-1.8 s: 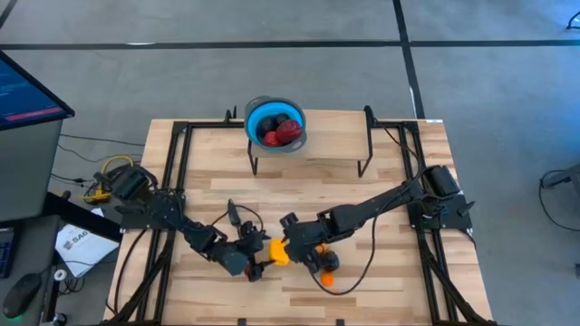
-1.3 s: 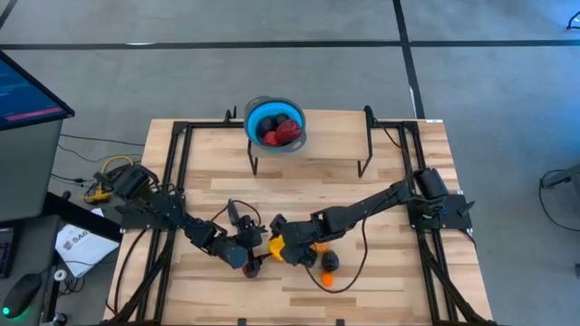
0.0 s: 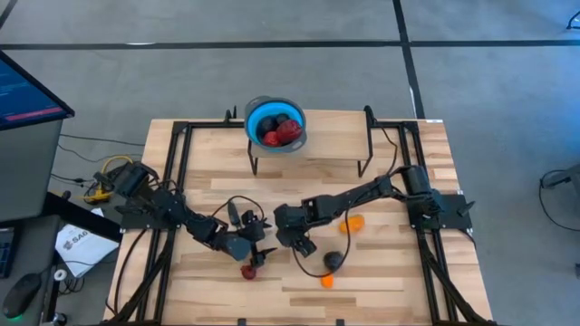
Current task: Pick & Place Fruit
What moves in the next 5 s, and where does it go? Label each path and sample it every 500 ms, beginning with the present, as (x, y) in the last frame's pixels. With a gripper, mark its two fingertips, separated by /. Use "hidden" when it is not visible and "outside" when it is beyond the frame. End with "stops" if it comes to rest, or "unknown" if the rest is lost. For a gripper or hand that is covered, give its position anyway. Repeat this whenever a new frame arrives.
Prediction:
yellow bell pepper: hidden (292, 229) (292, 183) (266, 128) (259, 121) (256, 120) (258, 124) stops
orange mango: (352, 224) (352, 224) (352, 224) (352, 224) (352, 224) (352, 224) (352, 224) (352, 224) (352, 224) (352, 224) (336, 217)
robot's left gripper: (272, 227)/(277, 248) (261, 223)/(266, 245) (257, 213)/(266, 234) (256, 209)/(266, 230) (257, 209)/(266, 230) (257, 209)/(267, 230) (257, 209)/(267, 230) (257, 209)/(267, 230) (257, 210)/(267, 231) (257, 209)/(267, 230) (258, 206)/(269, 226)
robot's right gripper: (288, 245)/(280, 232) (283, 240)/(277, 224) (278, 193)/(276, 176) (249, 134)/(253, 118) (235, 116)/(242, 102) (239, 118)/(247, 105) (239, 122)/(248, 106) (246, 118)/(254, 99) (308, 197)/(308, 177) (367, 238)/(365, 221) (364, 229)/(359, 209)

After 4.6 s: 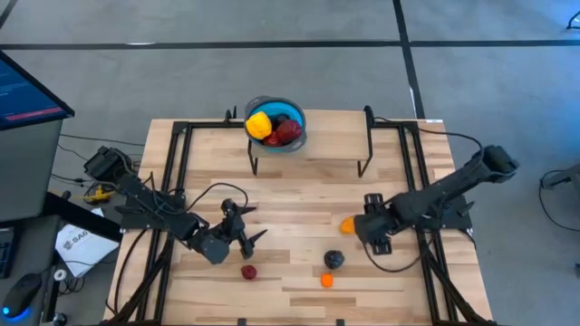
orange mango: (352, 224) (332, 216) (312, 208) (289, 163) (273, 99) (275, 99) (276, 106) (276, 110) stops
robot's right gripper: (368, 235)/(366, 218) (360, 230)/(354, 211) (348, 234)/(346, 223) (278, 164)/(280, 148) (268, 101)/(272, 89) (269, 108)/(273, 98) (269, 114)/(273, 101) (272, 110)/(275, 94) (295, 173)/(292, 152) (341, 248)/(336, 227) (351, 260)/(351, 241)

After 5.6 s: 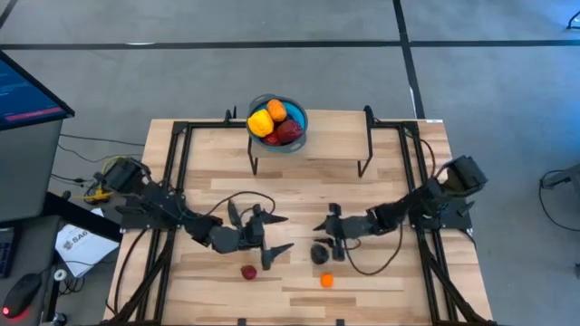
dark avocado: (319, 254) (319, 254) (319, 254) (319, 254) (319, 254) (320, 253) (317, 242) (296, 192) (275, 142) (271, 135) (271, 136)
robot's left gripper: (288, 219)/(294, 243) (307, 235)/(304, 259) (316, 235)/(308, 255) (326, 245)/(313, 264) (325, 246)/(313, 264) (328, 248)/(315, 262) (328, 245)/(320, 257) (301, 215)/(299, 233) (271, 130)/(280, 145) (266, 128)/(275, 142) (265, 122)/(277, 140)
robot's right gripper: (314, 239)/(314, 230) (323, 245)/(322, 240) (332, 257)/(332, 252) (334, 265)/(333, 259) (336, 265)/(334, 259) (336, 265)/(334, 260) (336, 265)/(334, 260) (344, 271)/(342, 265) (336, 259)/(335, 253) (333, 263)/(332, 258) (328, 266)/(327, 261)

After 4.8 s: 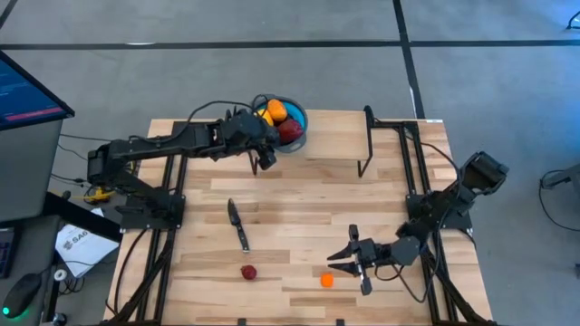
small orange tangerine: (327, 280) (327, 280) (327, 280) (327, 280) (326, 281) (320, 271) (291, 207) (285, 149) (282, 119) (276, 120) (277, 121)
robot's left gripper: (267, 126)/(277, 142) (263, 118)/(276, 137) (273, 143)/(280, 160) (272, 228)/(271, 247) (264, 228)/(265, 244) stops
robot's right gripper: (328, 266)/(327, 260) (328, 266)/(327, 260) (328, 267)/(327, 261) (329, 282)/(326, 268) (328, 291)/(321, 273) (322, 283)/(319, 274) (287, 217)/(288, 206) (271, 144)/(276, 133) (282, 119)/(288, 110) (279, 121)/(287, 110) (286, 190)/(287, 173)

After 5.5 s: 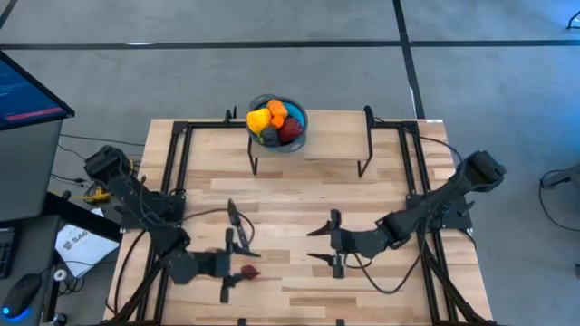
dark red plum: (248, 272) (248, 272) (250, 271) (253, 270) (255, 268) (259, 221) (264, 143) (269, 112) stops
robot's left gripper: (262, 255)/(261, 270) (254, 275)/(252, 288) (234, 264)/(235, 276) (249, 258)/(248, 278) (260, 260)/(260, 275) (276, 247)/(276, 259) (267, 124)/(274, 132) (270, 105)/(279, 113) (272, 106)/(283, 117) (272, 101)/(283, 113) (276, 107)/(287, 121)

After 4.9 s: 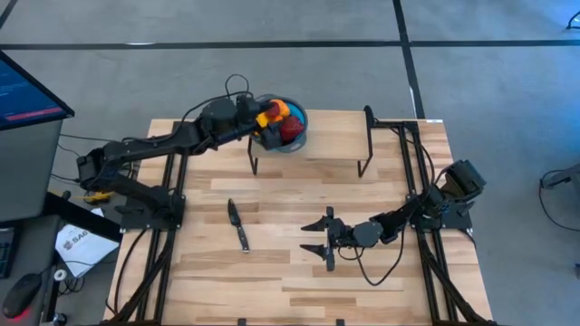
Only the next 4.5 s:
black knife: (237, 225) (237, 225) (237, 225) (237, 225) (237, 225) (237, 225) (237, 225) (241, 222) (244, 219) (249, 216)
robot's left gripper: (275, 105)/(286, 119) (283, 136)/(288, 155) (275, 220)/(275, 240) (252, 241)/(256, 260) (239, 238)/(248, 248) (242, 239)/(250, 246) (242, 243)/(248, 249) (238, 235)/(250, 241) (243, 225)/(254, 231) (254, 223)/(262, 228)
robot's right gripper: (300, 246)/(301, 230) (300, 246)/(301, 230) (303, 249)/(303, 233) (316, 250)/(317, 234) (314, 246)/(316, 230) (312, 241)/(315, 226) stops

